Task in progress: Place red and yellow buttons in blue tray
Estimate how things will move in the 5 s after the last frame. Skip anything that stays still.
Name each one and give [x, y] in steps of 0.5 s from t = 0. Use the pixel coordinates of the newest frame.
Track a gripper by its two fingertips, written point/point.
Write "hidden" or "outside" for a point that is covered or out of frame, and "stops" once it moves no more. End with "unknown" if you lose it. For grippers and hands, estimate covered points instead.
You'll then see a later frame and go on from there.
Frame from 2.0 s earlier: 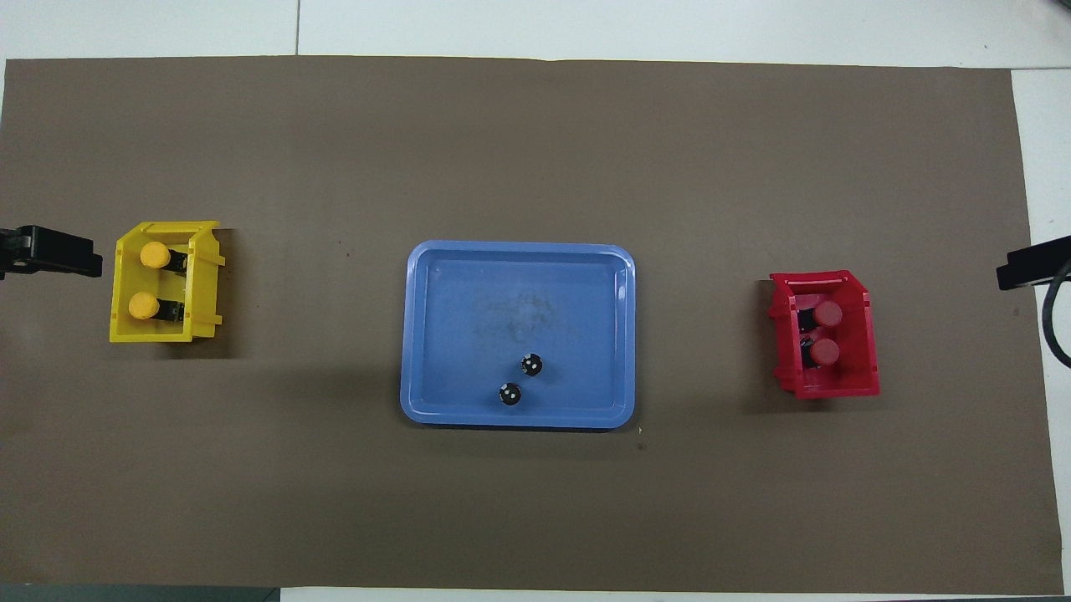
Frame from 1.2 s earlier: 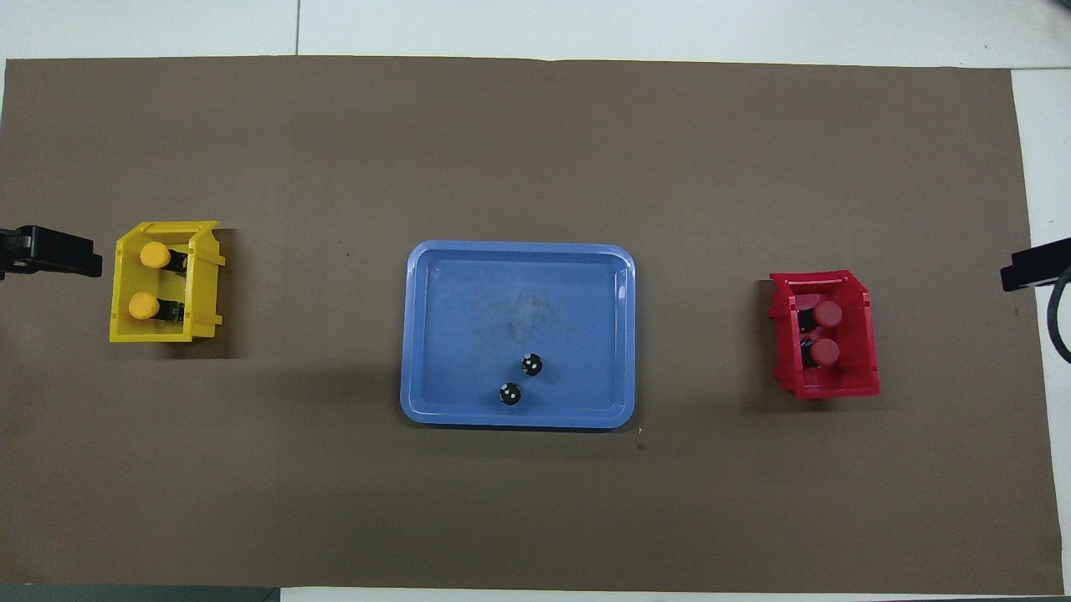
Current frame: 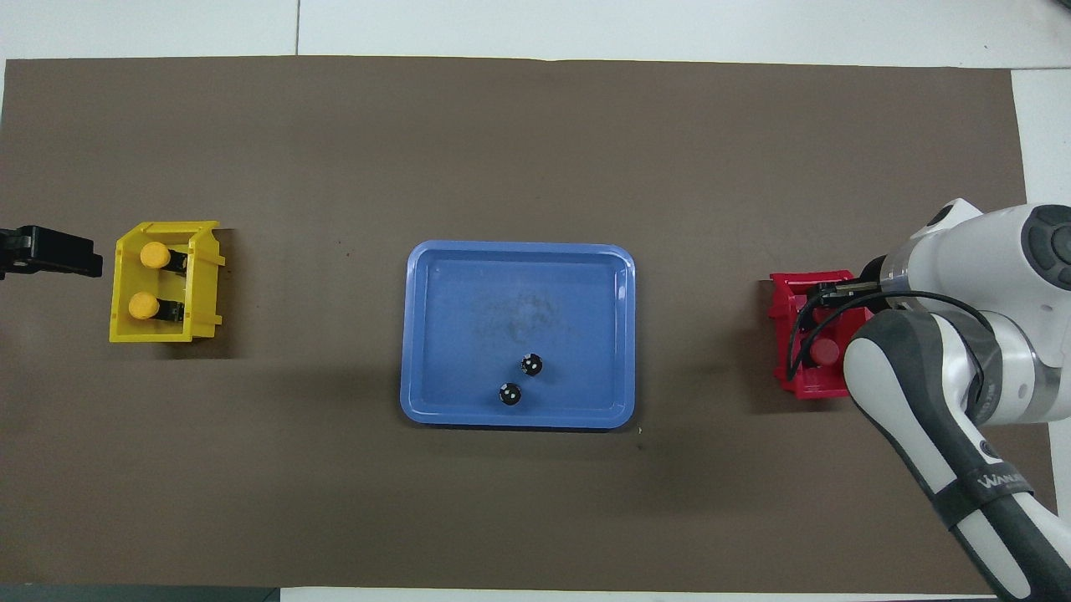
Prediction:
red button: [820, 314] [820, 314] [820, 314] [845, 294] hidden hidden [539, 311] stops
yellow button: [162, 258] [162, 258] [162, 258] [162, 258] [162, 258] [162, 258] [168, 233] hidden hidden hidden [477, 316]
robot's left gripper: [83, 265]/outside [70, 265]/outside [56, 258]/outside [101, 229]/[41, 234] [145, 239]/[96, 245] [171, 253]/[128, 258] [121, 224]/[89, 227] [345, 242]/[314, 249] [467, 304]/[440, 311] [487, 307]/[456, 315] [406, 287]/[333, 300]
robot's right gripper: [858, 298]/[814, 300] [847, 307]/[807, 309] [837, 314]/[810, 316] [870, 280]/[838, 283] [672, 263]/[640, 261] [549, 306]/[521, 302] [556, 313]/[526, 309] [702, 261]/[641, 259] [871, 322]/[816, 329] [869, 340]/[821, 347] [859, 338]/[814, 345]

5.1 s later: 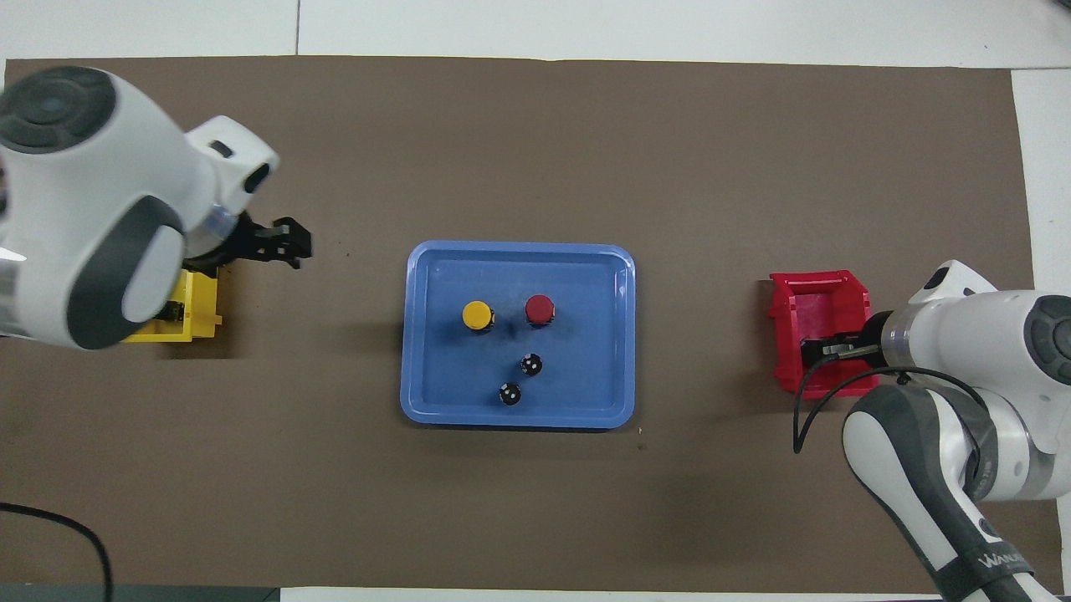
red button: [820, 351] [821, 350] [829, 340] hidden hidden hidden hidden hidden [589, 309] stops
yellow button: [154, 308] [154, 308] [154, 308] [154, 308] [197, 298] [272, 280] [335, 287] [396, 302] [428, 309] stops
robot's left gripper: [308, 263]/[232, 273] [134, 253]/[64, 259] [139, 296]/[91, 299] [157, 305]/[114, 308] [149, 300]/[121, 302] [220, 257]/[188, 262] [425, 299]/[396, 306] [433, 302]/[407, 309] [447, 290]/[387, 306] [351, 266]/[272, 277] [129, 262]/[39, 269]
robot's right gripper: [856, 339]/[813, 345] [849, 346]/[809, 352] [843, 345]/[816, 349] [832, 289]/[799, 293] [596, 302]/[567, 301] [603, 304]/[575, 304] [636, 297]/[580, 294] [833, 259]/[744, 246] [1052, 267]/[952, 269] outside/[994, 270] outside/[990, 271]

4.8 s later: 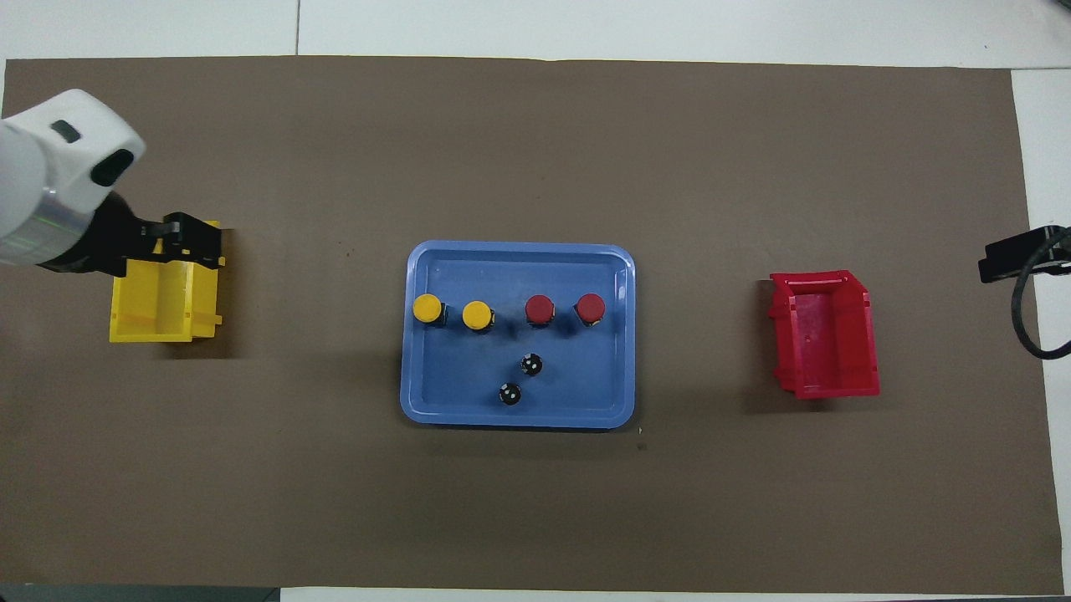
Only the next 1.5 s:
robot's left gripper: [214, 258]/[127, 267] [44, 273]/outside [47, 276]/outside [59, 278]/outside

